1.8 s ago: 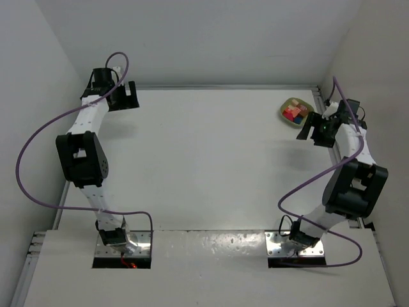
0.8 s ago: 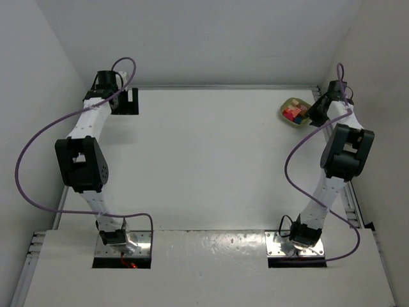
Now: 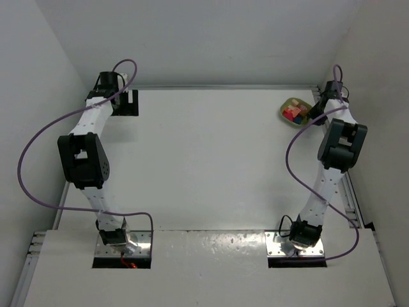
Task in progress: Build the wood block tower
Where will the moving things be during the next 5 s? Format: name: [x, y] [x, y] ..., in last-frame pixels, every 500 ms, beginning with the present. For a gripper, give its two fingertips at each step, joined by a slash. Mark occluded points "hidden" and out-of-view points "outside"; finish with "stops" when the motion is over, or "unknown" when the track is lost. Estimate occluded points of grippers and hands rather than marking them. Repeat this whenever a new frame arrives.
green bowl: [297, 112] [296, 109] [289, 114] [258, 134] [233, 142] [214, 146] [202, 142] [211, 125] [276, 126] [300, 118] [303, 116]
crimson block: [288, 116] [287, 113] [280, 120] [252, 147] [227, 165] [213, 176] [211, 180] stops
blue cube: [298, 120] [297, 117] [290, 121] [264, 141] [244, 147] hidden hidden [223, 167] stops
orange cube: [295, 113] [294, 111] [286, 116] [256, 139] [235, 148] [221, 155] [218, 165] [217, 173] stops
orange cube: [297, 110] [296, 107] [288, 112] [255, 134] [230, 143] [214, 151] [206, 161] [201, 169] stops
red-orange cube: [288, 111] [287, 109] [280, 115] [249, 140] [229, 152] [216, 160] [209, 169] [206, 175] stops
brown printed block: [301, 107] [301, 105] [292, 108] [255, 128] [228, 137] [210, 145] [199, 156] [192, 163] stops
brown cube: hidden hidden hidden [262, 135] [236, 141] [219, 146] [213, 158] [210, 168] stops
plain wood cube: [291, 107] [290, 105] [282, 111] [248, 135] [224, 147] [208, 156] [199, 166] [194, 175] stops
plain wood rectangular block: [295, 102] [294, 100] [283, 105] [243, 130] [220, 144] [203, 155] [191, 163] [185, 167] stops
plain wood rectangular block: [304, 113] [303, 109] [295, 113] [261, 131] [235, 137] hidden hidden [208, 161] stops
left gripper: [138, 116]/[135, 90] [138, 115]/[136, 89] [138, 115]/[136, 90] [137, 118]/[134, 92] [136, 126]/[132, 100] [133, 130]/[128, 104] [131, 133]/[125, 107] [130, 131]/[123, 106] [139, 126]/[133, 101] [144, 120]/[138, 95] [144, 118]/[139, 93]
right gripper: [308, 115]/[311, 122] [306, 112]/[309, 117] [300, 114]/[303, 119] [272, 131]/[275, 134] [244, 138]/[247, 142] [223, 143]/[226, 146] [209, 138]/[213, 141] [216, 126]/[219, 128] [285, 126]/[288, 129] [313, 118]/[316, 121] [310, 120]/[320, 122]

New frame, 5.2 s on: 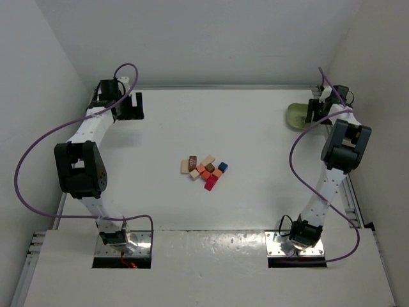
left gripper: [143, 118]/[139, 93] [144, 121]/[140, 96] [155, 140]/[154, 114] [153, 147]/[152, 121] [151, 149]/[149, 122] [149, 148]/[145, 122] [147, 149]/[142, 122] [146, 149]/[141, 123] stops
right gripper: [306, 122]/[321, 123] [294, 130]/[310, 133] [243, 162]/[254, 168] [220, 160]/[235, 172] [213, 159]/[227, 169] [209, 159]/[223, 170] [205, 158]/[221, 176] [203, 161]/[219, 178] [202, 163]/[217, 180] [203, 162]/[218, 179] [208, 168]/[222, 177]

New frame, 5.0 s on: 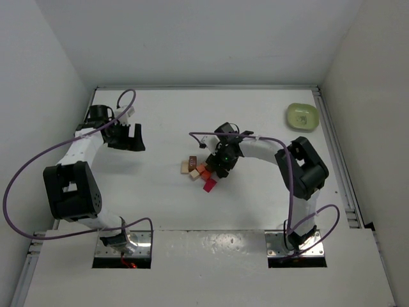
orange cube: hidden [228, 163] [210, 167] hidden hidden [219, 162] stops
orange cube: [201, 169] [201, 169] [199, 171] [194, 175] stops
brown cube: [210, 168] [210, 168] [207, 169] [200, 171] stops
plain wood cube: [194, 175] [194, 175] [193, 176] [188, 181] stops
plain wood rectangular block: [208, 161] [208, 161] [200, 160] hidden hidden [194, 162] stops
left gripper: [144, 150]/[138, 124] [144, 149]/[137, 123] [143, 150]/[134, 124] [142, 150]/[133, 124] [143, 150]/[133, 124] [143, 150]/[134, 125] [143, 150]/[134, 124] [144, 149]/[133, 123] [148, 145]/[139, 120] [175, 143]/[175, 123] [195, 149]/[198, 135]
right gripper: [208, 168]/[222, 177] [223, 160]/[232, 167] [205, 163]/[215, 168] [199, 164]/[209, 169] [204, 161]/[216, 167] [210, 157]/[222, 166] [209, 159]/[222, 166] [206, 158]/[221, 166] [209, 142]/[223, 151] [234, 134]/[248, 138] [240, 141]/[258, 145]

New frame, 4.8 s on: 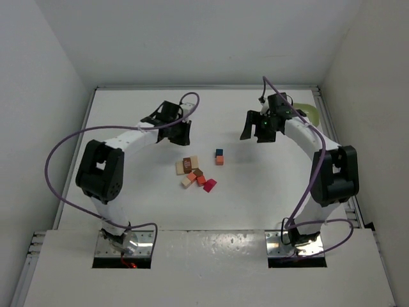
left gripper: [189, 145]/[190, 131] [204, 154]/[207, 139] [211, 156]/[215, 141] [214, 156]/[217, 141] [214, 156]/[216, 141] [203, 148]/[204, 135] [192, 139]/[190, 127] [181, 133]/[175, 121] [173, 131]/[166, 118] stops
right gripper: [240, 139]/[258, 143] [240, 143]/[258, 147] [243, 144]/[261, 149] [245, 144]/[263, 150] [245, 144]/[262, 149] [242, 140]/[252, 142] [231, 136]/[237, 136] [221, 140]/[226, 140] [220, 148]/[224, 148] stops

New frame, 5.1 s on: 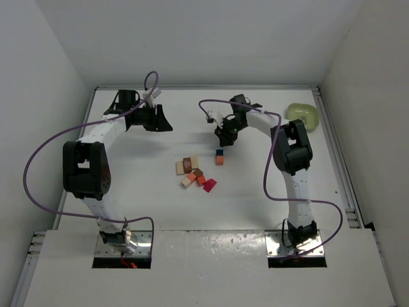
plain wood rectangular block: [180, 168] [180, 168] [180, 168] [180, 168] hidden hidden [179, 162] [214, 141] [225, 148] [224, 154] [222, 155]
left gripper: [173, 130]/[165, 118] [153, 130]/[147, 119] [139, 140]/[126, 117] [132, 142]/[114, 120] [130, 142]/[111, 120] [126, 143]/[107, 121] [128, 143]/[108, 122] [134, 138]/[116, 117] [137, 134]/[120, 112] stops
right gripper: [220, 146]/[224, 146] [227, 114]/[236, 120] [193, 153]/[206, 154] [174, 166]/[188, 171] [174, 171]/[186, 178] [174, 171]/[184, 178] [174, 161]/[182, 170] [212, 138]/[216, 148] [222, 144]/[227, 154] [221, 150]/[226, 160] [219, 152]/[224, 162]

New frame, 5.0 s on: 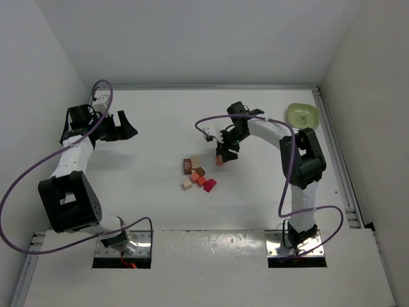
right gripper: [219, 152]/[224, 162] [217, 151]/[223, 161] [216, 151]/[222, 161] [216, 151]/[222, 161] [213, 151]/[221, 162] [213, 143]/[220, 153] [232, 125]/[241, 129] [238, 152]/[243, 152] [231, 156]/[236, 156] [227, 157]/[233, 158] [225, 157]/[233, 158]

